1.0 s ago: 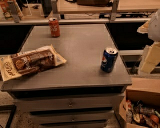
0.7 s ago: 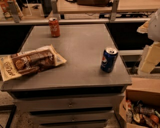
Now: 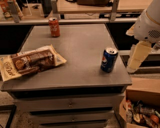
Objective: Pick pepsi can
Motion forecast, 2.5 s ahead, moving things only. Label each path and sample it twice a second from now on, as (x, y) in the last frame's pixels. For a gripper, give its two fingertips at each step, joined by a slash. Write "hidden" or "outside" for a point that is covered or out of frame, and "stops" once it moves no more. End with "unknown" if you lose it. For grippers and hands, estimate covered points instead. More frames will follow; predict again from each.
blue Pepsi can: (109, 59) (109, 59) (109, 59) (109, 60) (108, 59) (107, 57)
robot gripper: (130, 71)/(127, 33) (124, 68)/(121, 36) (118, 66)/(116, 39) (112, 62)/(110, 46) (110, 59)/(107, 46) (109, 57)/(107, 44)

